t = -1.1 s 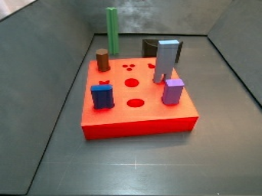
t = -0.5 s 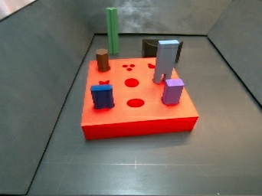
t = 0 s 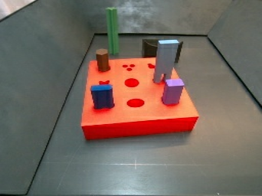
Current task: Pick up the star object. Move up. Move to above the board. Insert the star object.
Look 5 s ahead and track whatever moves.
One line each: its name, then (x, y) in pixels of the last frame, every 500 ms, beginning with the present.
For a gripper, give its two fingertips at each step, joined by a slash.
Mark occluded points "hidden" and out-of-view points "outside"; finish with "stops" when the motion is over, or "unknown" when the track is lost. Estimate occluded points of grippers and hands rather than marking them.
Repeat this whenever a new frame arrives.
green star peg: (113, 31) (113, 31) (113, 31) (111, 32) (110, 32) (109, 31) (108, 26) (108, 21) (106, 13) (102, 4) (100, 1)
gripper: outside (131, 9)/(110, 13) (119, 17)/(98, 23) (119, 19)/(98, 24) (114, 25)/(105, 28) (114, 24)/(104, 27) (113, 25)/(104, 27) (113, 16)/(103, 19) (110, 5)/(100, 7) outside outside

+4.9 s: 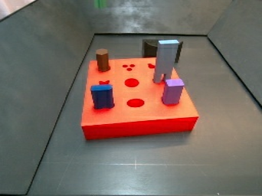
green star peg: (100, 1) hidden hidden (126, 2) (118, 3) (106, 5) (101, 25) (100, 40) (102, 42) (101, 49) (101, 57)
gripper: outside outside outside outside outside outside (111, 10)/(91, 6) (109, 35)/(95, 30) (111, 38)/(100, 31) (109, 47)/(99, 40) (108, 54)/(98, 46)

